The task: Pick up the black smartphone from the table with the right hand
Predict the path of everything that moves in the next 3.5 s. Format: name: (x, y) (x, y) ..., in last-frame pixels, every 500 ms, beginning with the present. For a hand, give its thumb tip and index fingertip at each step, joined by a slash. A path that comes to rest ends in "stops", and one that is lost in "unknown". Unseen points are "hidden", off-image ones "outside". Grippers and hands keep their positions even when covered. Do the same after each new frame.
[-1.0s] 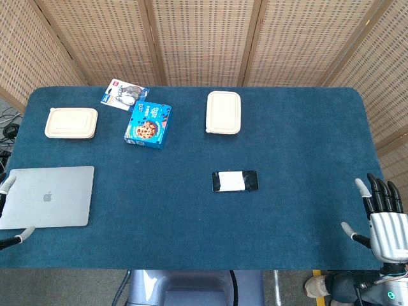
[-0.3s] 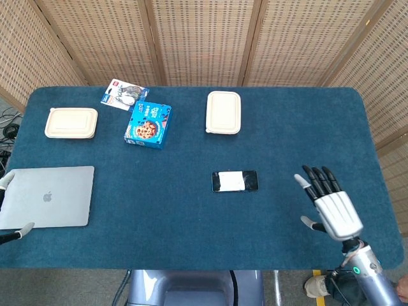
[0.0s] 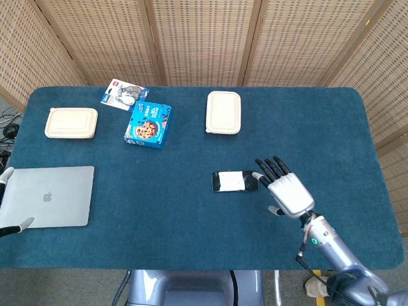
black smartphone with teal back: (235, 181) (235, 181) (235, 181) (235, 181) (229, 180) (221, 179) (226, 180) (235, 182)
left robot hand: (33, 218)/(13, 168) (38, 212)/(18, 164) (34, 209)/(15, 161) (36, 208)/(15, 161) (37, 209)/(18, 161) (38, 211)/(19, 162) stops
right robot hand: (269, 208)/(253, 174) (225, 199)/(214, 170) (220, 194)/(212, 164) (220, 193)/(212, 166) (216, 193)/(209, 165) (214, 189)/(211, 162) (232, 192)/(231, 162) (250, 201)/(247, 168)

